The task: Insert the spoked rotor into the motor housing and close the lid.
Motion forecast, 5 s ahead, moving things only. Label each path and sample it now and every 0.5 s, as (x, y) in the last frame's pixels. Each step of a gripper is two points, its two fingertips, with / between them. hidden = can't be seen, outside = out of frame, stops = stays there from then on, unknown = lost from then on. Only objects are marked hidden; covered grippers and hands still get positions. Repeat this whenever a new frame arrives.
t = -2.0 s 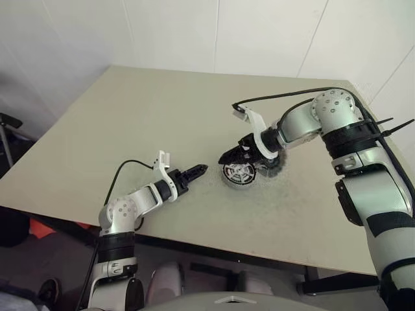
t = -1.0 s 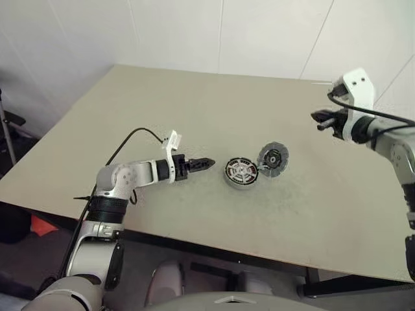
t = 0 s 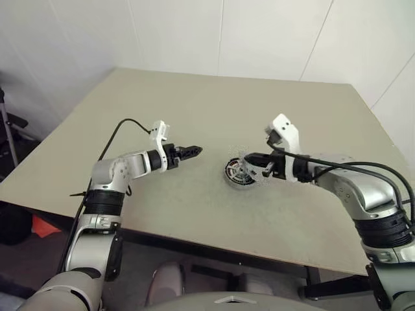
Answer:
round grey motor lid: (250, 165) (245, 170) (244, 172) (242, 172) (240, 172) (240, 172) (241, 172) (241, 172) (241, 171) (241, 168) (238, 166)
left gripper: (202, 148)/(202, 150) (197, 135)/(196, 137) (195, 133)/(195, 135) (200, 136)/(199, 138) (202, 137)/(201, 139) (200, 137)/(199, 139) (198, 138)/(197, 140) (197, 139)/(196, 141) stops
right gripper: (244, 158)/(246, 157) (230, 158)/(232, 156) (227, 144)/(229, 143) (239, 134)/(244, 130) (246, 165)/(254, 153) (236, 179)/(244, 162) (231, 178)/(240, 158) (231, 179)/(240, 158) (231, 178)/(239, 157) (230, 174)/(238, 156) (228, 170)/(236, 153)

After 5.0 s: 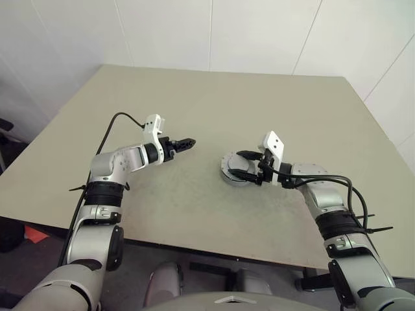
round grey motor housing: (237, 170) (238, 170) (235, 168) (235, 168) (235, 168) (235, 168) (235, 168) (238, 169) (241, 171) (244, 173) (248, 176)
round grey motor lid: (238, 166) (239, 167) (236, 165) (236, 165) (236, 165) (236, 165) (236, 165) (239, 165) (242, 167) (245, 169) (248, 171)
left gripper: (196, 141)/(195, 143) (195, 142)/(195, 144) (195, 143)/(194, 145) (195, 143)/(194, 145) (198, 142)/(198, 144) (228, 155)/(227, 157) (234, 158)/(233, 160) (233, 160)/(232, 162) (235, 161)/(233, 163) (236, 162)/(234, 165) (238, 165)/(237, 167)
right gripper: (228, 170)/(236, 153) (228, 171)/(237, 154) (226, 169)/(235, 152) (225, 169)/(234, 152) (226, 169)/(234, 152) (225, 168)/(234, 152) (225, 168)/(234, 152) (230, 169)/(241, 151) (238, 167)/(250, 149) (251, 156)/(265, 145) (264, 159)/(278, 156)

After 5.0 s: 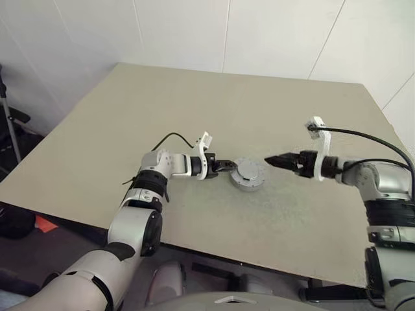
round grey motor housing: (248, 176) (246, 174) (244, 173) (238, 172) (230, 170) (225, 169) (220, 168) (219, 167) (217, 165) (202, 161) (207, 141)
round grey motor lid: (248, 171) (247, 170) (245, 169) (239, 167) (230, 166) (225, 165) (220, 164) (219, 163) (217, 161) (202, 157) (207, 136)
left gripper: (238, 165)/(237, 167) (236, 165)/(235, 168) (234, 164)/(232, 167) (228, 163)/(227, 166) (221, 159)/(220, 161) (217, 156)/(216, 159) (213, 155)/(212, 158) (211, 154)/(210, 157) (207, 149)/(206, 152) (188, 129)/(187, 131) (178, 132)/(178, 135)
right gripper: (264, 159)/(278, 156) (262, 168)/(271, 173) (250, 166)/(258, 176) (240, 163)/(247, 176) (231, 161)/(239, 176) (226, 160)/(232, 174) (220, 159)/(228, 172) (221, 159)/(228, 171) (219, 155)/(225, 168) (206, 151)/(211, 165) (213, 132)/(217, 146)

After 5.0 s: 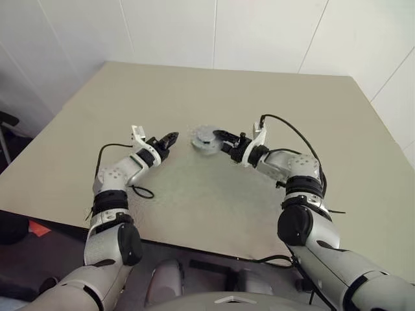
round grey motor housing: (207, 141) (216, 126) (209, 125) (204, 129) (204, 129) (203, 130) (191, 134) (170, 141) (150, 148) (134, 151) (137, 149)
round grey motor lid: (207, 136) (215, 121) (209, 121) (204, 125) (204, 126) (203, 126) (191, 130) (169, 138) (149, 144) (133, 148) (137, 145)
left gripper: (178, 132)/(178, 135) (175, 132)/(173, 134) (189, 126)/(187, 140) (200, 121)/(196, 141) (207, 120)/(203, 137) (208, 119)/(204, 136) (195, 124)/(192, 140) (173, 131)/(171, 147) (152, 137)/(151, 153) (122, 135)/(123, 150) (108, 117)/(116, 126)
right gripper: (213, 132)/(217, 146) (222, 117)/(225, 132) (216, 116)/(219, 132) (209, 119)/(213, 134) (210, 119)/(214, 135) (210, 119)/(213, 134) (211, 120)/(217, 135) (214, 124)/(222, 138) (215, 126)/(226, 139) (214, 128)/(225, 141) (219, 124)/(230, 128)

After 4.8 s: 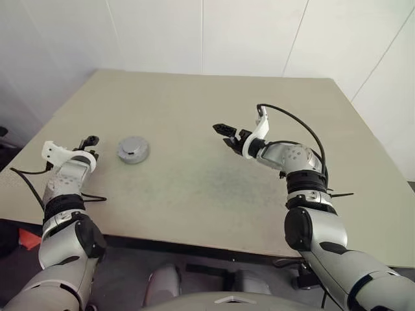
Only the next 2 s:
round grey motor housing: (134, 150) (143, 146) (139, 148) stops
round grey motor lid: (133, 146) (143, 143) (138, 144) stops
left gripper: (97, 137)/(99, 154) (124, 86)/(143, 86) (192, 142)/(206, 159) (191, 139)/(206, 156) (188, 138)/(204, 153)
right gripper: (213, 126)/(222, 139) (229, 121)/(243, 112) (255, 141)/(267, 128) (253, 144)/(266, 130) (252, 147)/(265, 132)

